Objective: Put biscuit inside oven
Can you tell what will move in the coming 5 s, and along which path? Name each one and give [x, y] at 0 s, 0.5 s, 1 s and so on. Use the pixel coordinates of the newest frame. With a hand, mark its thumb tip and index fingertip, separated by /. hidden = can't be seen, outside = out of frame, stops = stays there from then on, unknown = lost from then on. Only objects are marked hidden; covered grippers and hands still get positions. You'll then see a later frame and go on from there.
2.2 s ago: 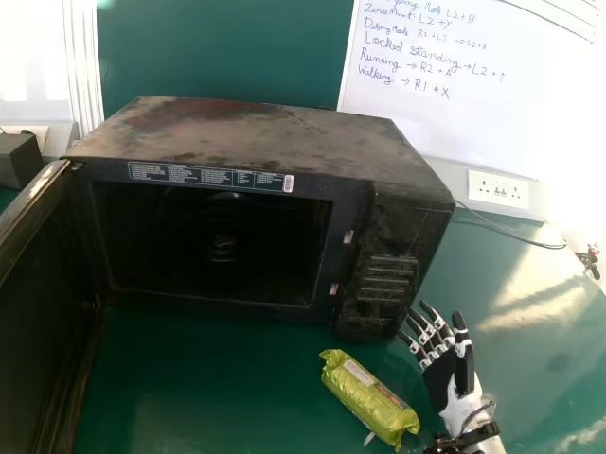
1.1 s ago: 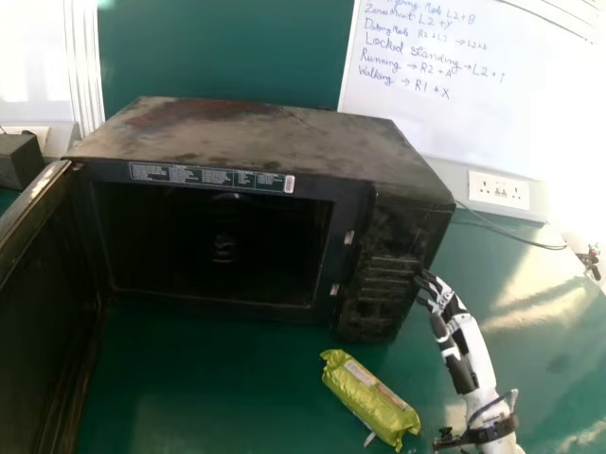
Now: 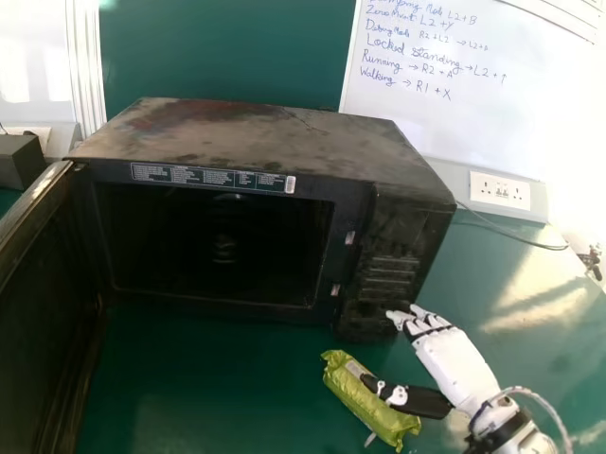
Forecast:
green biscuit packet: [370, 398] [370, 398] [371, 398] [371, 397] [368, 395] [365, 393] [368, 390] [367, 392] [368, 388] [370, 381] [368, 376]
right robot hand: [362, 376]/[386, 313] [370, 396]/[386, 331] [373, 402]/[384, 343] [367, 402]/[378, 345] [358, 407]/[372, 348] [348, 412]/[365, 351] [343, 416]/[364, 353] [339, 425]/[364, 361] [342, 418]/[369, 363] [350, 401]/[375, 361] [354, 389]/[377, 360]

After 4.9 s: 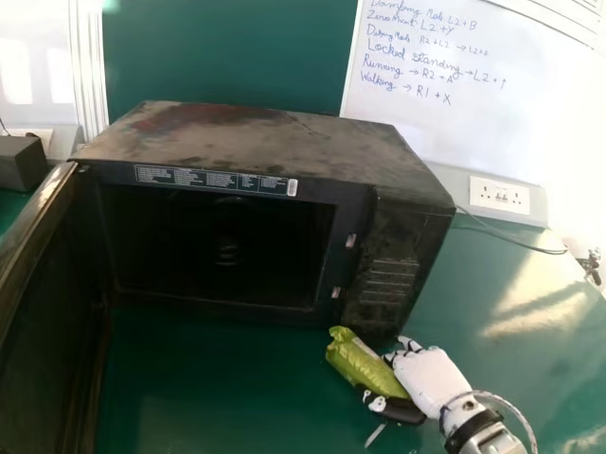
green biscuit packet: [371, 375] [353, 380] [335, 386] [315, 387] [289, 381] [271, 367] [244, 345] [214, 323] [204, 287] [203, 262] [216, 253]
right robot hand: [357, 388]/[380, 359] [340, 395]/[364, 364] [323, 403]/[348, 368] [303, 406]/[329, 368] [278, 400]/[303, 362] [259, 386]/[284, 347] [231, 365]/[256, 328] [200, 341]/[226, 307] [189, 306]/[217, 273] [188, 279]/[218, 251] [200, 266]/[230, 241]

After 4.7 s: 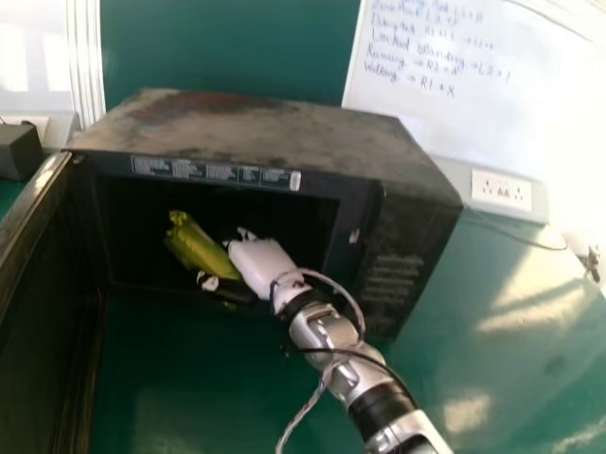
green biscuit packet: [206, 256] [223, 251] [238, 246] [243, 244] [245, 242] [245, 241] [241, 247] [236, 253] [233, 256] [238, 257] [242, 257]
right robot hand: [190, 271]/[221, 244] [206, 262]/[237, 239] [220, 254]/[252, 236] [224, 252]/[257, 234] [224, 250]/[259, 232] [223, 249]/[259, 231] [223, 245]/[257, 228] [222, 247]/[255, 225] [220, 246]/[253, 219] [221, 248]/[250, 216] [225, 259]/[248, 220]

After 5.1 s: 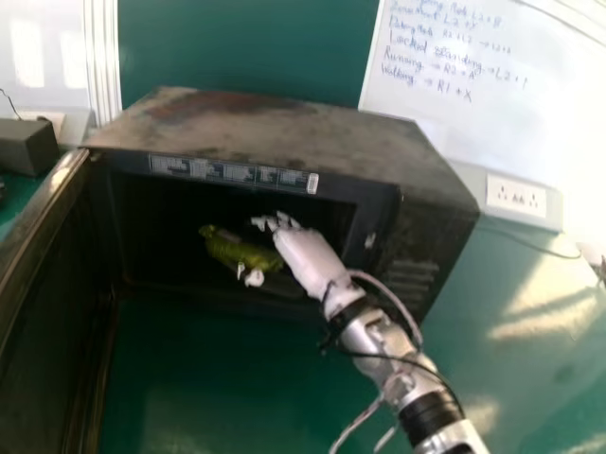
black microwave oven door: [40, 326] [40, 326] [40, 326] [40, 326] [40, 326] [40, 326] [53, 332] [80, 340] [96, 342] [102, 342] [111, 342]
left robot hand: outside outside outside outside outside outside outside [0, 452]/[13, 372] [17, 452]/[35, 372] [37, 452]/[58, 369] [54, 452]/[73, 353]
right robot hand: [226, 261]/[248, 221] [244, 287]/[266, 238] [276, 324]/[286, 266] [314, 359]/[310, 295] [428, 334]/[379, 300] [489, 321]/[428, 311] [513, 318]/[457, 315] [516, 315]/[467, 312] [505, 317]/[463, 313] [497, 320]/[456, 315] [493, 321]/[454, 315]

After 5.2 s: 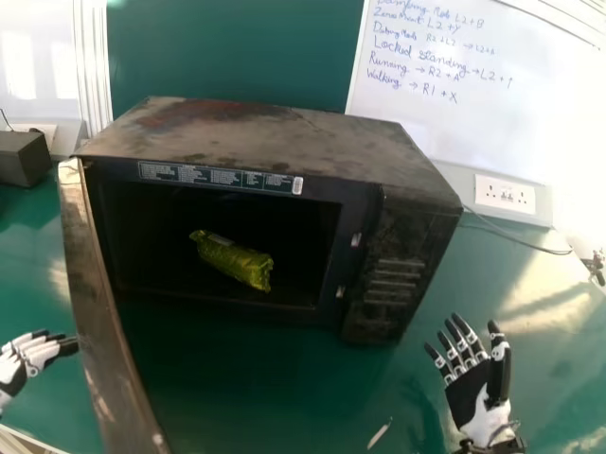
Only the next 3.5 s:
black microwave oven door: [116, 342] [153, 337] [184, 321] [211, 288] [222, 257] [223, 246] stops
left robot hand: [62, 452]/[79, 344] [94, 448]/[113, 318] [124, 425]/[144, 304] [160, 389]/[185, 285] [196, 351]/[222, 270] [189, 352]/[214, 273] [133, 389]/[156, 292] [76, 425]/[98, 311]
right robot hand: [491, 322]/[454, 314] [487, 322]/[452, 312] [486, 321]/[450, 313] [485, 320]/[449, 311] [485, 320]/[450, 312] [483, 322]/[449, 313] [479, 327]/[446, 315] [474, 331]/[444, 317]

